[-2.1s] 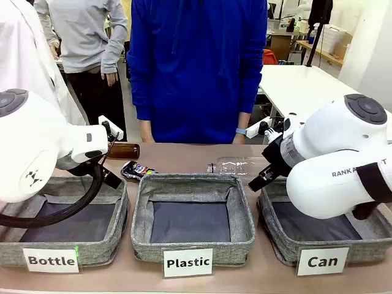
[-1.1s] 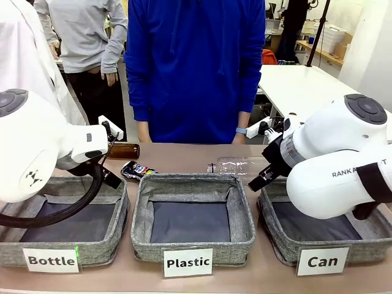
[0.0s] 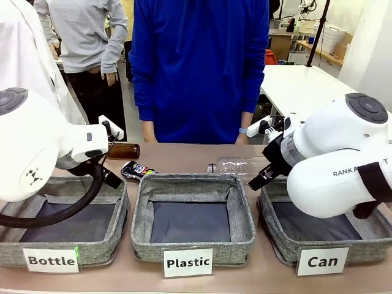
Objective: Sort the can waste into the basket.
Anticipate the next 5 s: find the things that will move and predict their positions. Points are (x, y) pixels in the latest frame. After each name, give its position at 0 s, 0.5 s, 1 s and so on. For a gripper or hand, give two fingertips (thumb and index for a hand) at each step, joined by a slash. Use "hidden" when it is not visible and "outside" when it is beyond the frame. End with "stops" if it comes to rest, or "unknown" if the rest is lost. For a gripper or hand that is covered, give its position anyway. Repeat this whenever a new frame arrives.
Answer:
brown glass bottle: (116, 151) (116, 151) (116, 151) (116, 151) (116, 151) (116, 151) (146, 140) (142, 134) (108, 164) (92, 185) (77, 207)
hand on the left: (158, 148)/(154, 156) (158, 148)/(154, 156) (158, 147)/(153, 155) (151, 146)/(146, 155) (139, 144)/(135, 157) (127, 142)/(124, 159) (153, 132)/(141, 151) (133, 128)/(151, 143) (113, 148)/(127, 157) (110, 155)/(106, 166) (107, 161)/(86, 175)
robot's left gripper: (118, 187)/(96, 173) (96, 170)/(82, 162) outside outside outside outside outside outside outside outside outside
robot's right gripper: (270, 171)/(250, 186) (300, 162)/(281, 169) outside outside outside outside outside/(385, 116) outside/(364, 117) outside/(359, 123) (353, 140)/(324, 141) (342, 154)/(317, 155)

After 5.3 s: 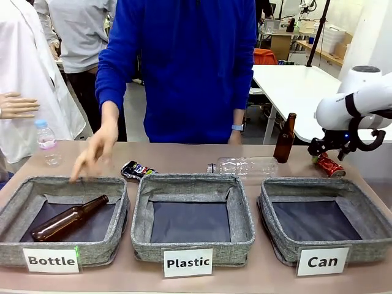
brown glass bottle: (285, 140) (285, 140) (285, 140) (285, 140) (285, 140) (285, 140) (285, 140) (284, 139) (245, 127) (208, 116) (201, 116)
crushed red can: (329, 165) (329, 165) (329, 165) (333, 164) (335, 159) (359, 137) (369, 154) (352, 181) (350, 175) (328, 202) (322, 207)
hand on the left: (105, 165)/(73, 180) (139, 139)/(138, 146) (139, 148)/(135, 156) (134, 150)/(130, 157) (137, 149)/(133, 156) (150, 148)/(146, 156) (159, 148)/(155, 156) (157, 146)/(153, 153) (157, 147)/(153, 154) (159, 143)/(155, 151) (185, 107)/(184, 134)
hand on the right: (227, 148)/(232, 155) (222, 147)/(226, 155) (216, 147)/(221, 155) (219, 149)/(223, 157) (221, 148)/(225, 155) (249, 139)/(265, 137) (271, 129)/(302, 130) (292, 132)/(299, 137) (255, 128)/(233, 129) (208, 116)/(195, 115) (200, 114)/(189, 114)
robot's right gripper: (339, 160)/(314, 161) (335, 164)/(311, 164) (323, 168)/(321, 167) (324, 168)/(321, 168) (323, 166)/(323, 166) (344, 139)/(344, 139) (348, 168)/(348, 168) (337, 201)/(337, 201) (335, 179)/(349, 203) (335, 173)/(343, 199) (342, 181)/(343, 201)

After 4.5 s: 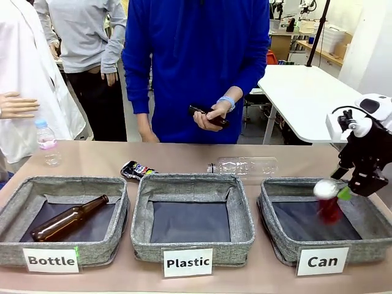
brown glass bottle: (208, 116) (201, 116) (195, 116) (156, 132) (124, 155) (91, 179) (58, 202) (45, 211) stops
crushed red can: (328, 202) (322, 207) stops
hand on the left: (159, 143)/(155, 151) (185, 107)/(184, 134) (198, 107)/(188, 132) (171, 116)/(158, 138) (165, 123)/(154, 140) (158, 130)/(150, 142) (152, 137)/(147, 144) (144, 143)/(140, 150) (139, 148)/(134, 155) (141, 148)/(137, 156) (149, 146)/(145, 154)
hand on the right: (208, 116)/(195, 115) (200, 114)/(189, 114) (205, 114)/(194, 119) (223, 126)/(217, 130) (222, 132)/(218, 137) (220, 138)/(220, 144) (218, 144)/(221, 152) (217, 146)/(221, 155) (218, 147)/(223, 155) (221, 148)/(225, 156) (223, 147)/(227, 155)
robot's right gripper: (335, 173)/(343, 199) (342, 181)/(343, 201) outside outside outside stops

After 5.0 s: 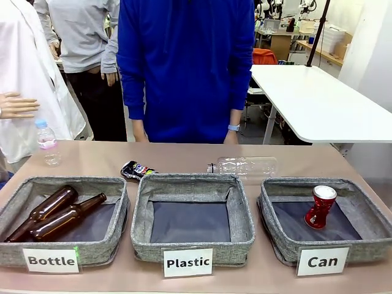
small plastic bottle with blue cap: (48, 143) (48, 143) (48, 143) (48, 143) (47, 144) (91, 130) (136, 151) (181, 172) (192, 199) (204, 227) (208, 238)
hand on the left: (149, 146)/(145, 154) (160, 143)/(155, 150) (112, 134)/(100, 131) (65, 126)/(45, 113) (50, 149)/(37, 142) (92, 128)/(77, 134) (140, 145)/(123, 157) (187, 162)/(168, 181) (177, 149)/(164, 162) (167, 136)/(159, 143) (156, 136)/(151, 141)
hand on the right: (223, 147)/(227, 155) (230, 148)/(235, 156) (231, 148)/(235, 156) (232, 148)/(236, 156) (230, 148)/(234, 156) (229, 148)/(233, 156) (230, 148)/(235, 156) (232, 148)/(236, 156) (228, 148)/(233, 156) (225, 148)/(229, 156) (223, 148)/(227, 156)
robot's left gripper: outside outside (3, 211)/outside (48, 159)/(18, 169) (40, 126)/(4, 132) outside outside (68, 141)/(36, 147) (63, 133)/(34, 144) (39, 138)/(11, 152) (113, 143)/(83, 143)

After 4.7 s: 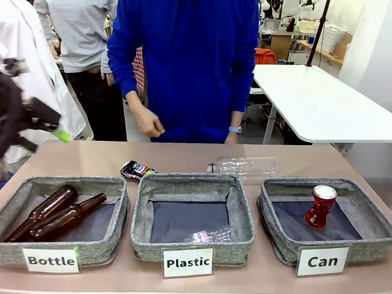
crushed black Pepsi can: (140, 172) (140, 172) (140, 172) (140, 172) (140, 172) (140, 172) (140, 172) (139, 173) (139, 173) (137, 167) (129, 153)
large clear plastic bottle: (244, 168) (244, 168) (244, 168) (244, 168) (244, 168) (244, 168) (244, 168) (244, 167) (238, 158) (223, 124) (217, 121)
hand on the left: (163, 131)/(157, 135) (152, 140)/(147, 145) (141, 148)/(137, 156) (149, 147)/(145, 154) (158, 145)/(153, 153) (162, 145)/(157, 153) (162, 146)/(157, 153) outside outside outside (161, 143)/(156, 151)
hand on the right: (224, 148)/(228, 156) (222, 148)/(226, 156) (221, 148)/(225, 156) (225, 146)/(230, 152) (229, 144)/(235, 149) (235, 134)/(240, 141) (237, 133)/(242, 144) (231, 151)/(240, 166) (230, 147)/(237, 168) (229, 111)/(220, 138) (224, 114)/(203, 126)
robot's left gripper: (71, 140)/(42, 148) (118, 144)/(88, 142) (118, 142)/(88, 141) (125, 155)/(104, 145) (121, 161)/(124, 143) (131, 157)/(137, 139) (134, 171)/(138, 154) (134, 182)/(138, 166) (135, 178)/(136, 175) (136, 176)/(136, 174) (122, 156)/(123, 153)

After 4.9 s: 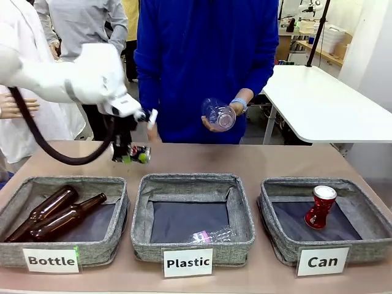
crushed black Pepsi can: (131, 153) (121, 153) (110, 153) (100, 153) (96, 152) (105, 146) (211, 118) (306, 153) (315, 167) (313, 196) (303, 226)
large clear plastic bottle: (219, 115) (208, 146) (197, 178) (187, 209) (188, 214) stops
hand on the left: (162, 143)/(156, 151) (160, 143)/(155, 151) (158, 143)/(153, 150) (156, 143)/(151, 150) (155, 144)/(151, 152) (154, 146)/(149, 154) (146, 148)/(141, 156) (141, 148)/(137, 156) (142, 148)/(137, 156) (148, 148)/(144, 155) (158, 147)/(154, 154)
hand on the right: (228, 108)/(204, 119) (210, 136)/(199, 155) (192, 164)/(195, 190) (173, 192)/(190, 225) (197, 161)/(210, 185) (227, 135)/(227, 140) (230, 147)/(235, 154) (217, 148)/(222, 156) (220, 148)/(224, 156) (226, 148)/(231, 156) (236, 149)/(240, 157)
robot's left gripper: (128, 163)/(129, 160) (83, 150)/(86, 148) (89, 171)/(93, 167) (100, 167)/(103, 164) (97, 167)/(100, 163) (109, 158)/(112, 156) (222, 133)/(221, 130) (308, 170)/(305, 167) (315, 187)/(312, 183) (320, 192)/(313, 181) (320, 192)/(306, 172)

